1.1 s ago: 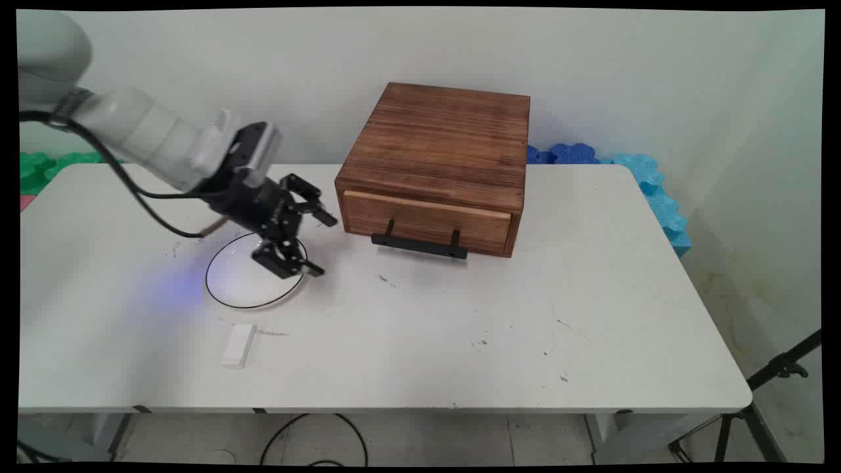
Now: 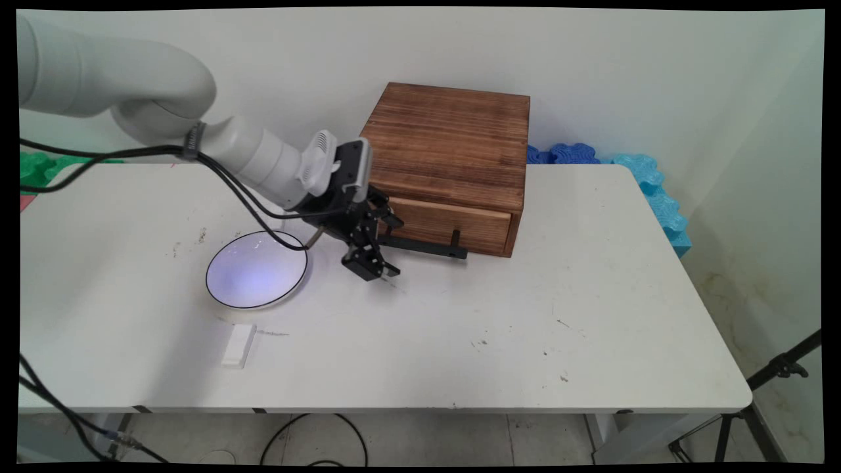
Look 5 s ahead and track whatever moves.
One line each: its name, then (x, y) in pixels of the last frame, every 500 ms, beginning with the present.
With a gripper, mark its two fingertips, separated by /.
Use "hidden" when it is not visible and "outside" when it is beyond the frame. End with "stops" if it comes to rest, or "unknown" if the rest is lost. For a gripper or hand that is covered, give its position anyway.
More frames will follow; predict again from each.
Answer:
wooden drawer with black handle: (440, 175) (440, 175) (440, 175) (440, 175) (440, 177) (438, 184) (435, 195) (432, 208) (428, 221) (425, 234) (422, 247)
metal fork: hidden hidden hidden hidden hidden hidden (422, 225) (419, 234) (415, 248) (410, 263) (407, 276)
metal table knife: hidden hidden hidden hidden hidden hidden hidden hidden (434, 212) (430, 225) (427, 235)
black two-finger gripper: (402, 225)/(399, 273) (412, 227)/(409, 275) (421, 231)/(418, 277) (422, 236)/(420, 282) (419, 243)/(417, 289) (415, 254)/(413, 302) (411, 270)/(408, 320) (406, 289)/(403, 341) (401, 307)/(397, 363) (393, 328)/(388, 386) (387, 345)/(381, 404)

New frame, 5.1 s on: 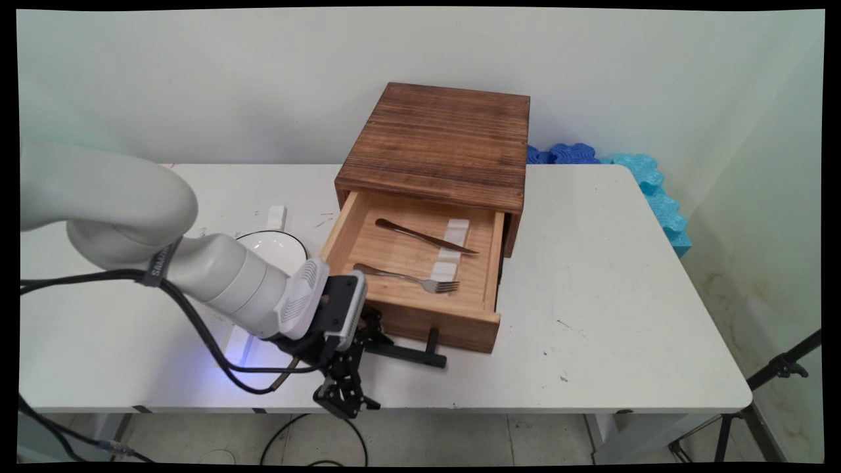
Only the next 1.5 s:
wooden drawer with black handle: (422, 248) (418, 261) (415, 273) (413, 282)
metal fork: (406, 277) (402, 291) (398, 304) (396, 314)
metal table knife: (427, 236) (423, 249) (420, 260) (418, 268)
black two-finger gripper: (386, 347)/(380, 406) (378, 365)/(370, 427) (368, 383)/(359, 446) (361, 395)/(351, 461)

